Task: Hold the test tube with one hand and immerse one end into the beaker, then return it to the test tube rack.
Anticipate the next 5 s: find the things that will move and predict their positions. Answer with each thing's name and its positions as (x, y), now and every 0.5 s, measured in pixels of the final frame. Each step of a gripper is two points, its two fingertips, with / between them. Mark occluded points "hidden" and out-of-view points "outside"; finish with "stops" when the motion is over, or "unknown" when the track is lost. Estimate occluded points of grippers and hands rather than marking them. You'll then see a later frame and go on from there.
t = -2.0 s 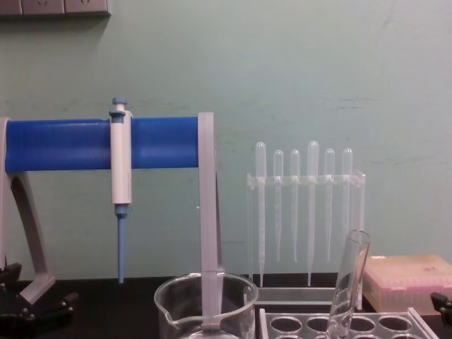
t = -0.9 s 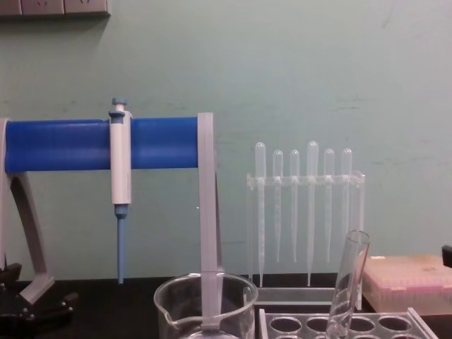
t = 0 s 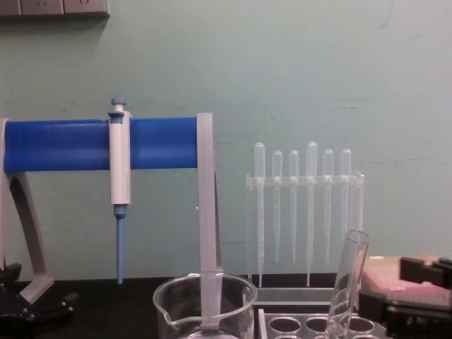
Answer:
glass test tube: (341, 316) (341, 316) (341, 316) (340, 316) (339, 315) (340, 293) (339, 226) (340, 187) stops
robot's right gripper: (368, 306)/(408, 269) (320, 308)/(361, 271) (311, 302)/(352, 267) (316, 296)/(345, 271) (329, 288)/(339, 278) (330, 275)/(340, 266) (328, 196)/(336, 189) (329, 149)/(336, 144) stops

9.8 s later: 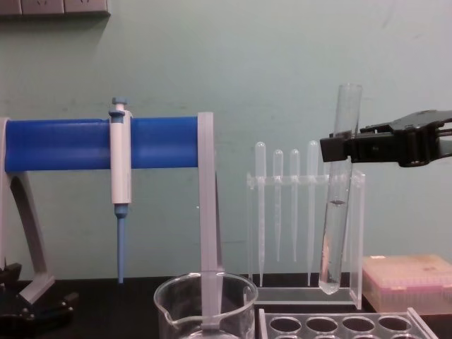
glass test tube: (339, 189) (299, 163) (259, 136) (226, 191) (207, 236) (210, 268) (211, 287) (212, 295) stops
robot's right gripper: (329, 152)/(336, 147) (328, 143)/(335, 137) (257, 96)/(265, 93) (195, 148)/(204, 142) (192, 200)/(202, 193) (196, 232)/(205, 224) (196, 254)/(205, 245) (197, 263)/(207, 253) stops

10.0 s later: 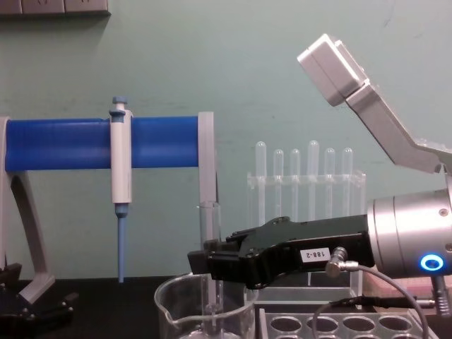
glass test tube: (212, 295) (212, 295) (210, 283) (208, 241) (211, 169) (284, 177) (329, 199) (332, 239) (333, 267) (330, 290) (329, 304)
robot's right gripper: (197, 263)/(207, 253) (197, 263)/(207, 253) (197, 262)/(207, 253) (191, 211)/(201, 203) (198, 130)/(208, 125) (280, 97)/(289, 93) (321, 168)/(328, 162) (320, 203)/(328, 196) (321, 234)/(329, 226) (316, 261)/(324, 253) (315, 274)/(323, 266)

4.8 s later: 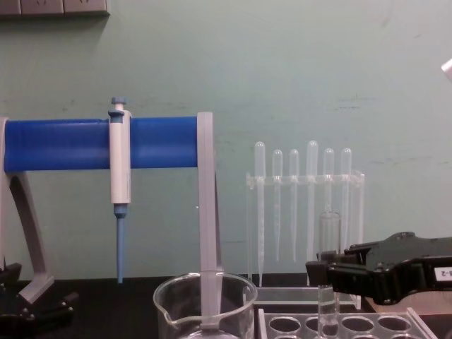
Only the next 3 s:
glass test tube: (328, 301) (331, 308) (334, 316) stops
robot's right gripper: (315, 273)/(323, 264) (313, 274)/(323, 263) (299, 262)/(324, 236) (306, 179)/(347, 155) (398, 199)/outside (427, 259)/outside (425, 258)/outside

